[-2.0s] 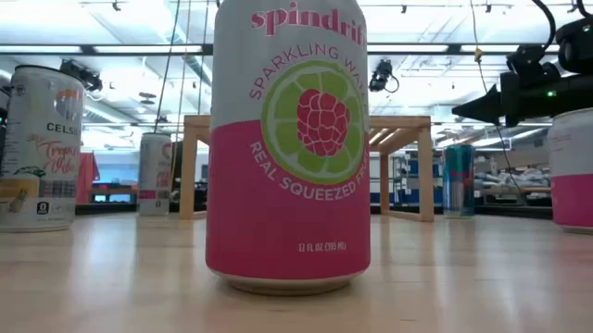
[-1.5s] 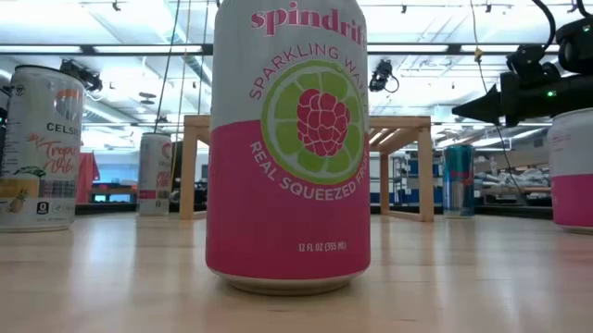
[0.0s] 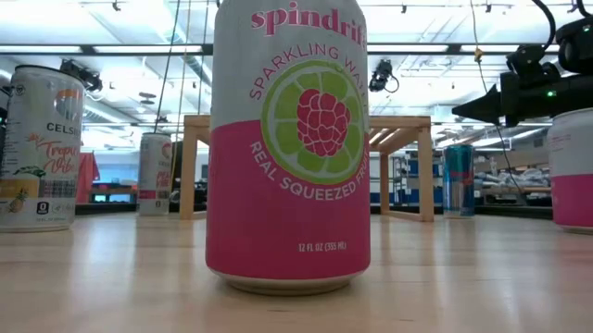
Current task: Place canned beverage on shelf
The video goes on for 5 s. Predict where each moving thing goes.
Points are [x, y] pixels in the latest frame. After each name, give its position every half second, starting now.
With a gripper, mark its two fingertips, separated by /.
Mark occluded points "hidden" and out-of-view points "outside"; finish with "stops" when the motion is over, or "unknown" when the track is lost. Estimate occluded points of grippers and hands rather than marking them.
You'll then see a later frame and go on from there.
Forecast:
robot's right gripper: [451, 113]/[451, 113] [451, 113]/[451, 113] [451, 113]/[451, 113] [451, 104]/[451, 104] [451, 87]/[451, 87] [452, 85]/[452, 85] [452, 81]/[452, 83] [452, 78]/[453, 87] [452, 78]/[453, 89] [453, 73]/[453, 86] [453, 69]/[452, 86]

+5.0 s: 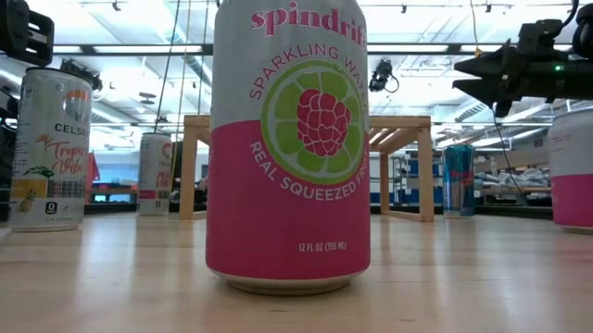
blue Red Bull can: [459, 181] [459, 181] [459, 181] [459, 181] [459, 181] [459, 181] [459, 181] [458, 180] [457, 172] [447, 120] [416, 93]
robot's right gripper: [453, 69]/[452, 86] [463, 41]/[454, 64] [452, 52]/[456, 72] [445, 66]/[454, 82] [445, 117]/[461, 128] [444, 141]/[462, 148] [444, 154]/[462, 158] [445, 157]/[459, 159] [447, 152]/[460, 155] [439, 95]/[452, 99] [410, 70]/[423, 74]

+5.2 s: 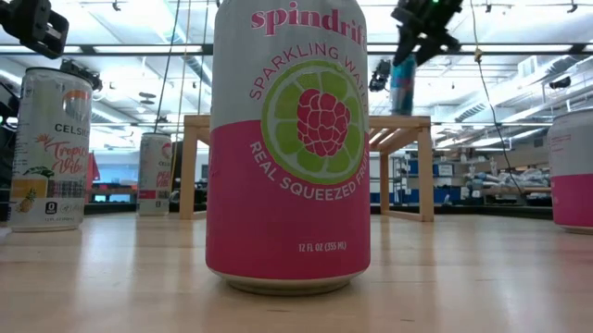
blue Red Bull can: [402, 85] [386, 89] [377, 95] [369, 101] stops
robot's right gripper: [393, 66]/[406, 71] [361, 67]/[373, 73] [361, 77]/[374, 82] [359, 83]/[372, 88] [357, 82]/[370, 89] [356, 82]/[370, 89] [354, 81]/[367, 88] [351, 78]/[366, 87] [353, 68]/[367, 77] [357, 18]/[368, 35] outside

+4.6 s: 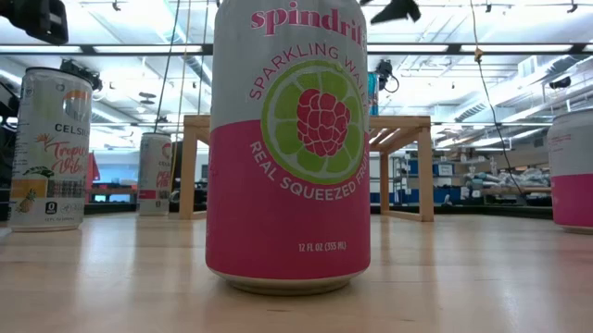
robot's left gripper: outside outside outside outside outside outside [158, 18]/outside [147, 4]/outside [147, 11]/[167, 4] outside [160, 9]/outside
robot's right gripper: [361, 3]/[370, 22] outside outside outside outside outside outside outside outside outside outside

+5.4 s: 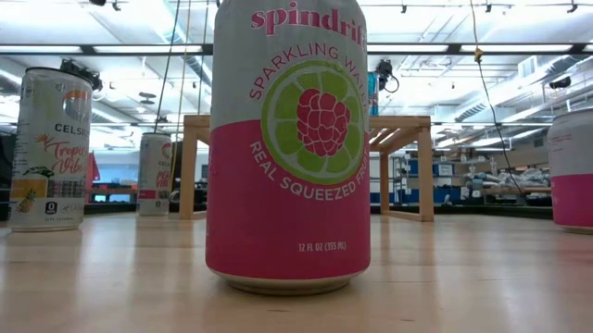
white Celsius Tropical Vibe can: [51, 150] [51, 150] [51, 150] [51, 150] [55, 148] [61, 146] [135, 68] [211, 53] hidden hidden hidden
robot's left gripper: outside [121, 1]/outside [108, 73]/[87, 44] [99, 91]/[76, 63] [90, 115]/[65, 95] [93, 114]/[70, 100] [160, 36]/[135, 7] [218, 25]/[210, 10] [251, 36]/[251, 25] [248, 66]/[250, 58] [245, 67]/[249, 58]

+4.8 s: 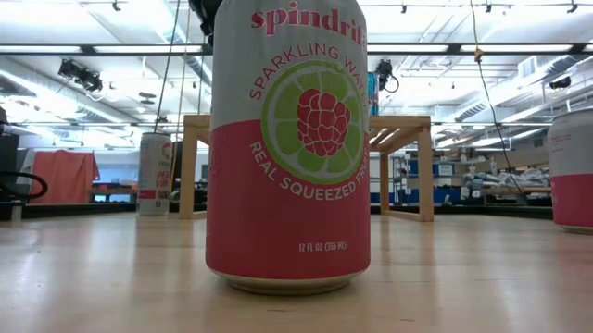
robot's left gripper: [245, 67]/[248, 58] [244, 68]/[248, 59] [245, 57]/[250, 46] [240, 69]/[245, 58] [236, 74]/[242, 65] stops

